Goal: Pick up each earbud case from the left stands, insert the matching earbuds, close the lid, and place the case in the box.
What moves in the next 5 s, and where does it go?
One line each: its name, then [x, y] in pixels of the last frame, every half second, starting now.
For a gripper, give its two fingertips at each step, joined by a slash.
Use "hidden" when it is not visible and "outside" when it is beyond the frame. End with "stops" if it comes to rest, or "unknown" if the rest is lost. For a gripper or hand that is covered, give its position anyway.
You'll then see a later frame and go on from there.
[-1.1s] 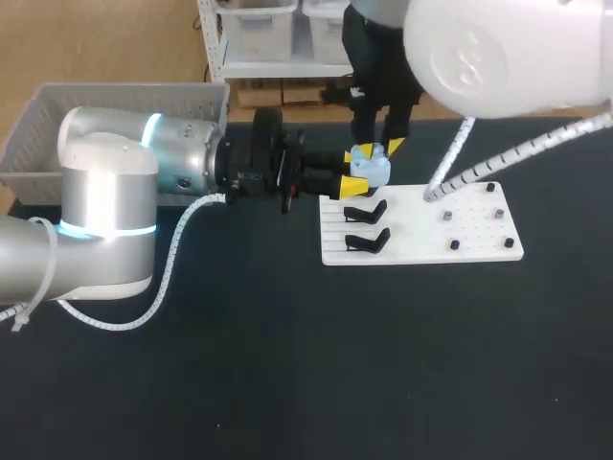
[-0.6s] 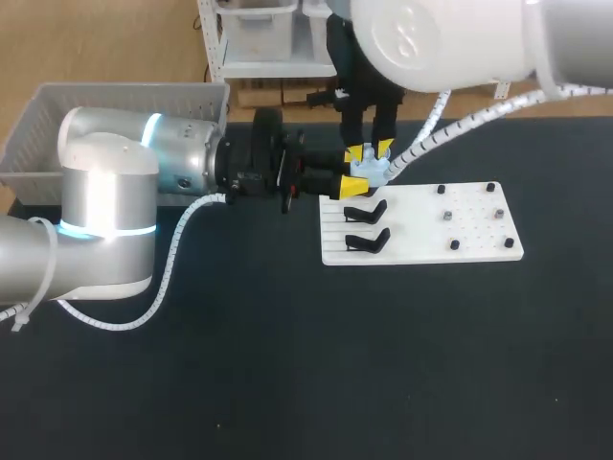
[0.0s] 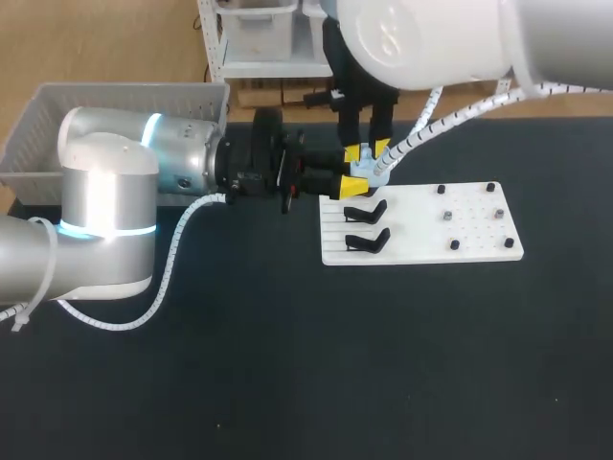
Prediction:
light blue earbud case: [370, 166] [370, 166] [370, 166] [370, 166] [370, 166] [370, 166] [370, 167] [370, 169] [353, 151] [295, 117] [189, 104]
robot's left gripper: [369, 169]/[367, 182] [369, 169]/[367, 182] [369, 169]/[367, 182] [369, 170]/[368, 182] [369, 169]/[367, 182] [369, 169]/[367, 182] [369, 169]/[367, 182] [369, 170]/[367, 182] [364, 162]/[363, 174] [298, 114]/[298, 126] [174, 107]/[179, 117]
robot's right gripper: [360, 158]/[373, 155] [358, 159]/[370, 157] [355, 162]/[368, 159] [343, 161]/[376, 154] [354, 115]/[423, 110] [383, 121]/[447, 128] [380, 146]/[446, 150] [380, 146]/[448, 150] [393, 99]/[468, 110] [412, 108]/[488, 120] [412, 109]/[487, 121]

